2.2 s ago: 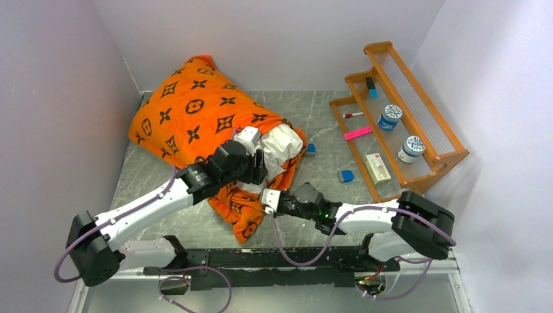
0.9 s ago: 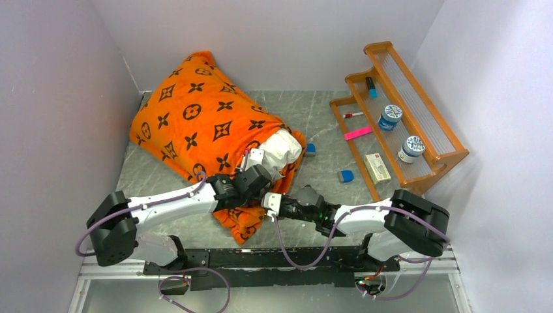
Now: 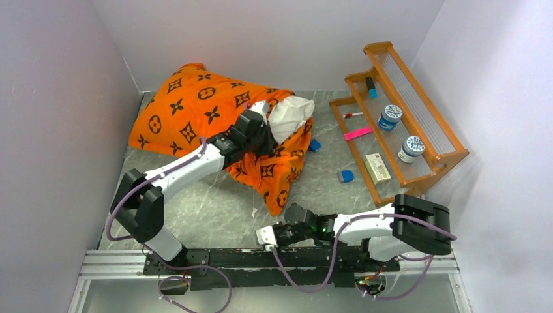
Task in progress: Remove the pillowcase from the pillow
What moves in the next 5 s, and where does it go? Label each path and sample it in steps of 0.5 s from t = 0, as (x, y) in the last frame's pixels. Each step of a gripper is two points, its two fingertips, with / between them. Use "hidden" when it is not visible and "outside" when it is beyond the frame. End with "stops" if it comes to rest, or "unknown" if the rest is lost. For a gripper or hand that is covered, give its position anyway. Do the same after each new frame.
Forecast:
robot's left gripper: (277, 146)/(277, 146) (270, 152)/(270, 152) (262, 161)/(262, 161) (261, 163)/(261, 163) (260, 165)/(260, 166) (260, 166)/(260, 167) (257, 172)/(257, 172) (253, 166)/(253, 166) (257, 153)/(257, 153) (254, 148)/(254, 148) (252, 157)/(254, 157)
robot's right gripper: (257, 244)/(257, 244) (257, 227)/(257, 218) (263, 188)/(268, 170) (259, 180)/(263, 163) (255, 184)/(257, 171) (255, 181)/(255, 181) (259, 202)/(259, 202) (258, 204)/(258, 204) (259, 202)/(259, 202) (256, 201)/(256, 201) (253, 203)/(253, 203)

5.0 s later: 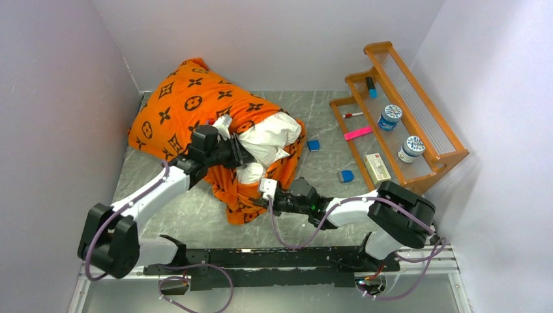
robot's left gripper: (251, 159)/(254, 158) (246, 167)/(261, 168) (247, 180)/(264, 182) (256, 177)/(256, 177) (252, 162)/(253, 162) (252, 159)/(252, 159) (245, 156)/(245, 156) (241, 162)/(241, 162) (244, 164)/(244, 164) stops
robot's right gripper: (253, 204)/(253, 203) (252, 207)/(252, 206) (253, 208)/(254, 208) (256, 208)/(256, 208) (256, 204)/(257, 204) (257, 202)/(257, 202) (257, 199)/(257, 199) (256, 199)/(263, 187) (263, 185)/(275, 179) (256, 181)/(267, 178) (259, 176)/(261, 176)

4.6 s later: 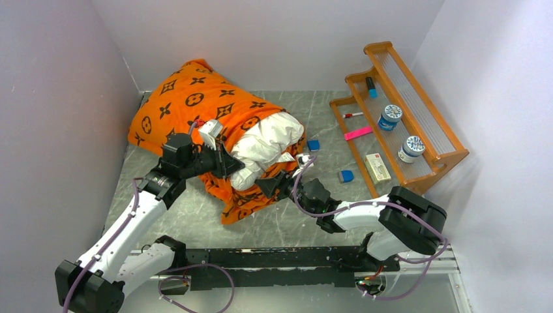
robot's left gripper: (244, 165)/(244, 165) (244, 169)/(244, 169) (231, 155)/(231, 155) (230, 164)/(242, 173) (256, 181)/(275, 201) (253, 183)/(274, 200) (247, 183)/(266, 195) (254, 184)/(254, 184) (239, 175)/(240, 176) (225, 174)/(225, 175) (233, 181)/(234, 182)
robot's right gripper: (255, 180)/(266, 177) (259, 176)/(259, 176) (268, 172)/(268, 172) (266, 172)/(266, 172) (266, 173)/(266, 173) (266, 173)/(266, 173) (266, 175)/(266, 174) (266, 174)/(266, 174) (266, 168)/(266, 168) (270, 158)/(270, 158) (274, 153)/(275, 153)

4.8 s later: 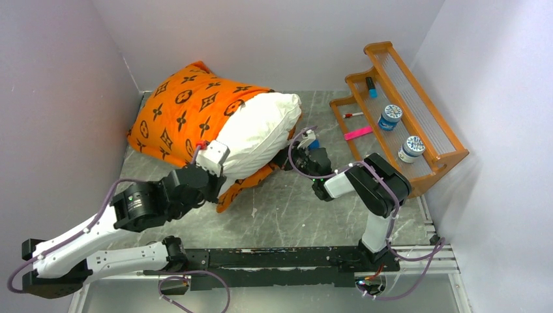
orange patterned pillowcase: (199, 121) (202, 123) (205, 125) (208, 126) (208, 126) (208, 126) (208, 126) (209, 126) (210, 125) stops
white pillow: (213, 123) (217, 127) (221, 131) (224, 134) (224, 135) (224, 135) (224, 134) (224, 132) stops
robot's left gripper: (225, 177)/(226, 178) (255, 182)/(255, 182) (270, 172)/(281, 179) (256, 155)/(274, 164) (225, 153)/(243, 155) (209, 168)/(230, 167) (209, 175)/(229, 178) (219, 180)/(237, 186) (234, 189)/(249, 196) (240, 191)/(255, 196) (253, 189)/(254, 189)
robot's right gripper: (270, 153)/(270, 153) (290, 152)/(303, 152) (308, 152)/(328, 149) (300, 173)/(318, 165) (272, 201)/(285, 178) (256, 230)/(261, 199) (253, 213)/(257, 187) (258, 198)/(262, 175) (263, 181)/(264, 179) (266, 178)/(267, 177) (268, 178)/(269, 176)

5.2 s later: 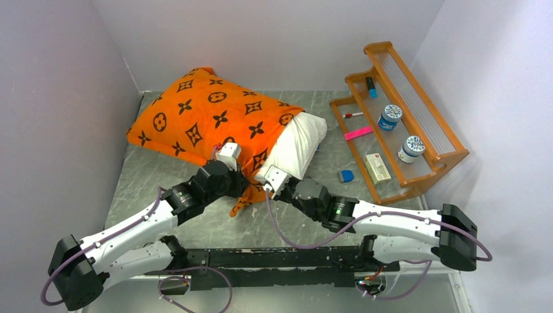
white pillow: (227, 129) (237, 131) (238, 133) (234, 137) (232, 139) (231, 143) (231, 145) (225, 154) stops
robot's left gripper: (249, 182)/(249, 182) (238, 162)/(238, 162) (229, 154)/(229, 154) (210, 165)/(215, 163) (185, 150)/(205, 145) (190, 150)/(214, 152) (199, 150)/(223, 156) (219, 140)/(240, 149) (246, 150)/(267, 163) (236, 155)/(259, 165) (236, 155)/(258, 165)
robot's right gripper: (273, 177)/(274, 175) (290, 174)/(292, 172) (292, 179)/(293, 177) (256, 197)/(257, 195) (241, 205)/(247, 186) (274, 160)/(290, 143) (296, 149)/(314, 145) (272, 170)/(284, 161) (261, 182)/(272, 170) (282, 167)/(297, 157) (285, 170)/(301, 163)

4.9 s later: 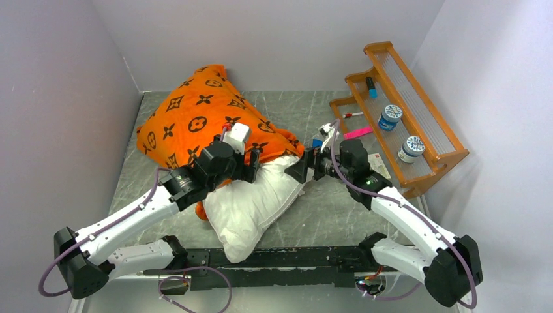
white pillow: (223, 156) (223, 157) (223, 157) (223, 157) (224, 157) (226, 158) (229, 158) (232, 159) stops
robot's left gripper: (236, 155)/(258, 165) (243, 151)/(265, 163) (266, 140)/(284, 159) (273, 137)/(286, 153) (273, 136)/(275, 138) (249, 116)/(249, 116) (237, 106)/(238, 106) (227, 106)/(240, 109) (190, 124)/(217, 129) (182, 152)/(209, 156) (170, 152)/(199, 154)
robot's right gripper: (286, 169)/(302, 162) (288, 179)/(289, 177) (289, 179)/(289, 179) (290, 180)/(290, 179) (297, 177)/(297, 177) (304, 174)/(305, 173) (311, 172)/(311, 172) (305, 174)/(311, 169) (295, 168)/(313, 154) (259, 183)/(275, 159) (225, 232)/(233, 200)

